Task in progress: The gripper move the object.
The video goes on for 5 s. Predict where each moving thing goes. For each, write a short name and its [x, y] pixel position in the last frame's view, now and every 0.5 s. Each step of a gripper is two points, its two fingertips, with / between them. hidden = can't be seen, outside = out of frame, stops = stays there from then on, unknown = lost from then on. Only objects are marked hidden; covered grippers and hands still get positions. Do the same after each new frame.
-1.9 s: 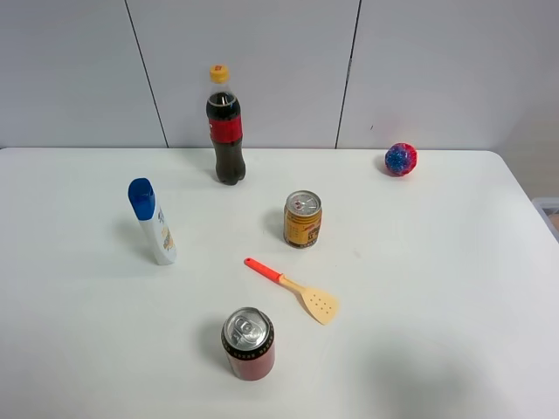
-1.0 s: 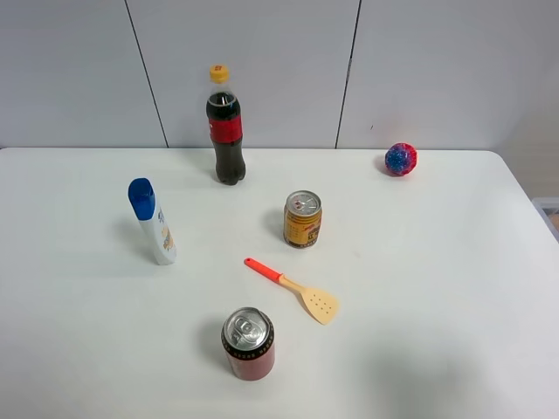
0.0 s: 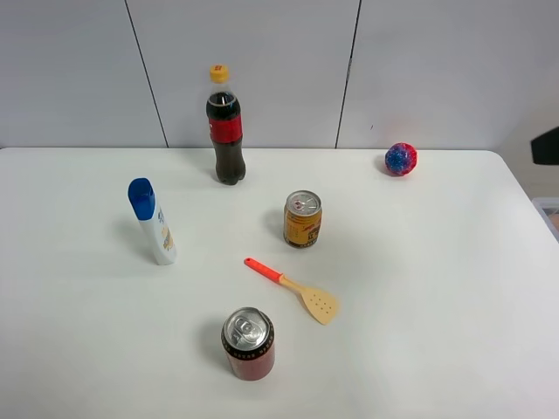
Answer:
black robot gripper: outside [403, 160]/[451, 156] [315, 232]/[347, 231] [288, 268]/[311, 266] [286, 285]/[305, 283] [283, 303]/[298, 300] [266, 293]/[279, 291] [261, 293]/[273, 291] [263, 300]/[279, 302] [262, 310]/[281, 307] [263, 310]/[285, 293]

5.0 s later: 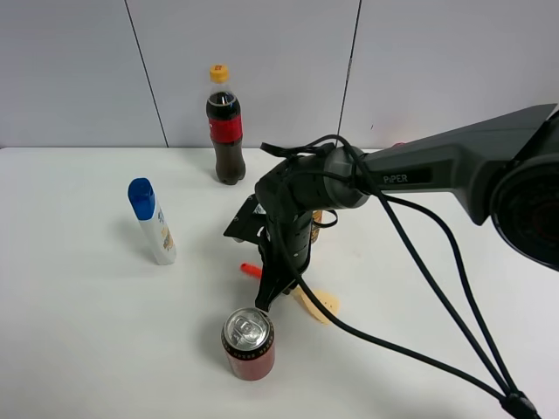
yellow spatula with orange handle: [293, 292] [313, 275] [362, 242] [430, 202] [411, 219] [396, 226] [387, 230] stops
black robot gripper: [263, 310]/[285, 293] [276, 288]/[303, 276] [313, 236]/[348, 239] [384, 184]/[416, 197] [370, 206]/[401, 216] [359, 215]/[387, 224] [366, 213]/[399, 217] [400, 196]/[450, 190] [434, 179]/[500, 163] outside outside

